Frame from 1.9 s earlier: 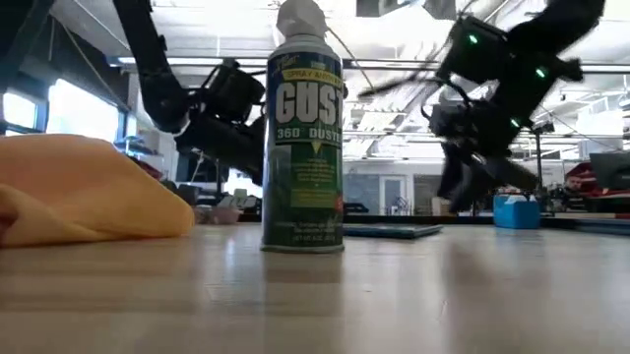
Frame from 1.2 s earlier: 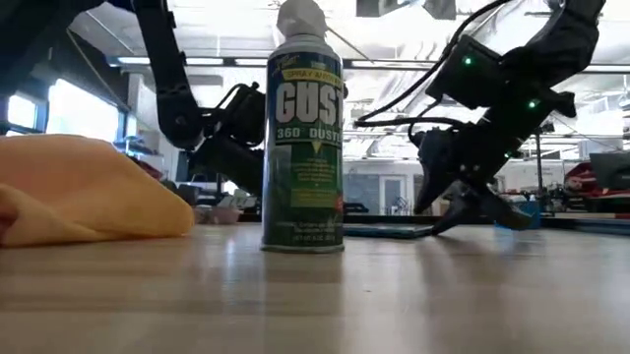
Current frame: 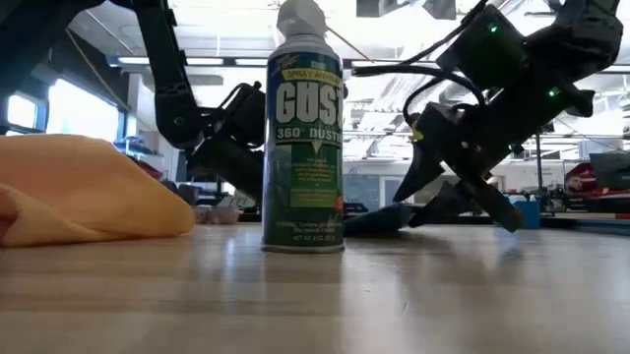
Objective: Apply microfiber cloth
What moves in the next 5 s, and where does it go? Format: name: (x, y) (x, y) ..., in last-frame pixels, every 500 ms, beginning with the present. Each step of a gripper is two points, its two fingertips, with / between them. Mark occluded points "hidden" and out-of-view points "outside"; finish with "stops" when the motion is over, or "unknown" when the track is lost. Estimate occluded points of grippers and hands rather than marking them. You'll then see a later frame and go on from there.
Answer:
dark teal flat case: (362, 222) (366, 210) (417, 184) (430, 125) (400, 62) (379, 27) (366, 18) (366, 24) (369, 60) stops
left gripper: (317, 229)/(308, 224) (317, 229)/(308, 224) (321, 164)/(310, 159) (326, 90)/(314, 86) (333, 46)/(320, 44) (337, 9)/(328, 13) (340, 0)/(334, 2) (340, 2)/(334, 5) (342, 13)/(335, 19) stops
right gripper: (395, 201)/(409, 225) (393, 192)/(398, 209) (411, 158)/(412, 169) (415, 90)/(415, 97) (397, 28)/(396, 32) (384, 0)/(383, 0) (374, 0)/(374, 0) (373, 1)/(372, 2) (365, 7)/(364, 12) stops

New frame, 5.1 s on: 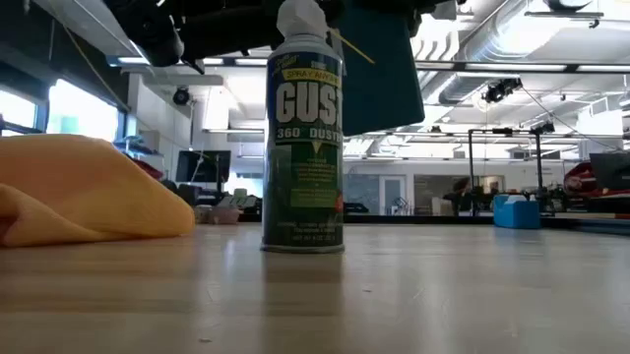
dark teal flat case: (372, 63) (379, 60) (426, 81) (446, 89) (447, 95) (443, 107) (441, 118) (438, 118) (418, 93) (401, 65) (400, 45)
left gripper: (345, 12)/(336, 20) (334, 3)/(325, 12) (331, 0)/(305, 10) (343, 4)/(308, 26) (344, 17)/(315, 44) (346, 8)/(335, 47) stops
right gripper: (363, 2)/(362, 8) (371, 3)/(370, 7) (401, 25)/(400, 30) (413, 29)/(412, 35) (415, 35)/(414, 41) (411, 48)/(410, 54) (407, 60)/(406, 66) (408, 59)/(408, 65) (398, 36)/(397, 42) (386, 7)/(385, 12) (387, 0)/(386, 2)

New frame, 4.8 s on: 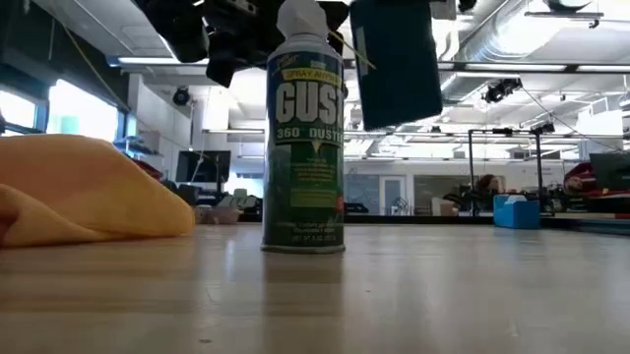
dark teal flat case: (396, 58) (407, 26) (432, 77) (421, 101) (374, 63) (383, 53) (408, 28) (410, 43) (426, 73) (425, 77) (423, 106)
right gripper: (382, 0)/(381, 3) (396, 0)/(395, 0) (403, 26)/(402, 29) (390, 38)/(388, 44) (365, 14)/(363, 17) (375, 0)/(373, 2) (394, 0)/(393, 1) (389, 0)/(387, 0) (399, 15)/(398, 20) (414, 53)/(418, 60) (419, 91)/(425, 100)

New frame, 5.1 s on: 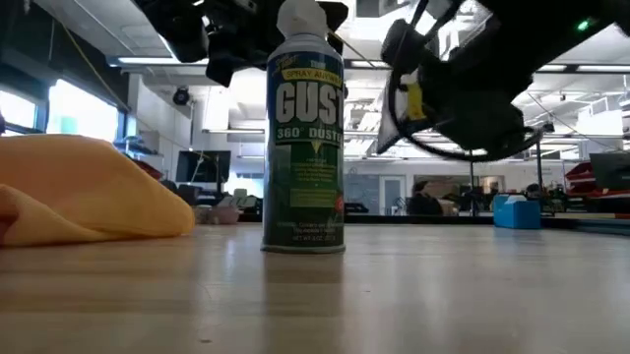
dark teal flat case: (423, 113) (413, 93) (408, 63) (414, 76) (424, 102) (424, 82) (438, 76) (435, 59) (450, 80) (476, 84) (488, 80)
left gripper: (343, 10)/(337, 45) (343, 10)/(337, 45) (343, 10)/(337, 45) (343, 10)/(337, 45) (343, 10)/(337, 45) (343, 10)/(337, 45) (343, 8)/(338, 44) (336, 4)/(332, 31) (325, 0)/(323, 14) outside outside
right gripper: (419, 98)/(425, 107) (408, 82)/(414, 91) (405, 52)/(411, 62) (408, 69)/(416, 78) (410, 103)/(417, 113) (408, 83)/(416, 93) (423, 77)/(430, 87) (415, 52)/(421, 62) (421, 45)/(424, 54) (437, 14)/(436, 22) (441, 3)/(440, 10)

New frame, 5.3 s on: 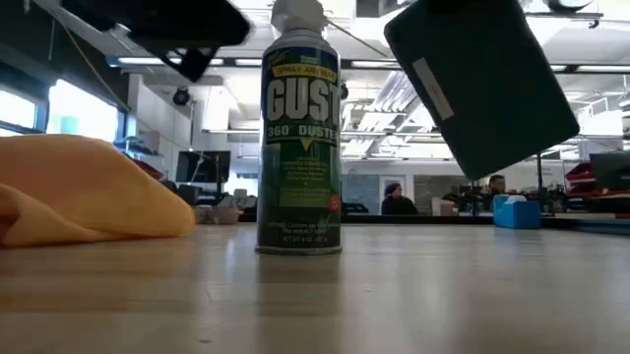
dark teal flat case: (481, 79) (481, 72) (483, 71) (486, 72) (452, 57) (410, 38) (384, 48) (361, 64) (368, 69) (367, 61) (365, 49)
green air duster can: (299, 126) (300, 127) (311, 138) (324, 153) (326, 156) stops
orange microfiber cloth: (81, 192) (81, 192) (81, 192) (81, 192) (81, 192) (81, 192) (81, 192) (81, 192) (79, 200) (98, 164) (121, 117)
left gripper: (246, 29)/(195, 79) (303, 90)/(270, 113) (323, 121)/(300, 133) (333, 145)/(317, 149) outside outside outside (98, 128)/(104, 131) (64, 170)/(70, 169) (91, 122)/(97, 123) (133, 52)/(139, 55)

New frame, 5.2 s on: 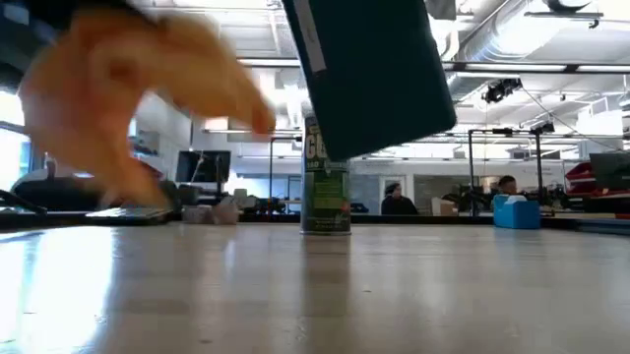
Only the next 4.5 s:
dark teal flat case: (364, 44) (338, 37) (313, 44) (300, 26) (295, 33) (295, 39) (295, 28) (296, 25) (297, 31) (297, 37)
orange microfiber cloth: (131, 98) (199, 10) (248, 10) (259, 35) (270, 114) (270, 124) (252, 23) (245, 6) (245, 66) (248, 127)
left gripper: (150, 24)/(156, 28) outside outside (264, 0)/(268, 0) (278, 43)/(276, 53) (277, 51)/(275, 61) outside outside (259, 18)/(258, 22) (266, 45)/(263, 55)

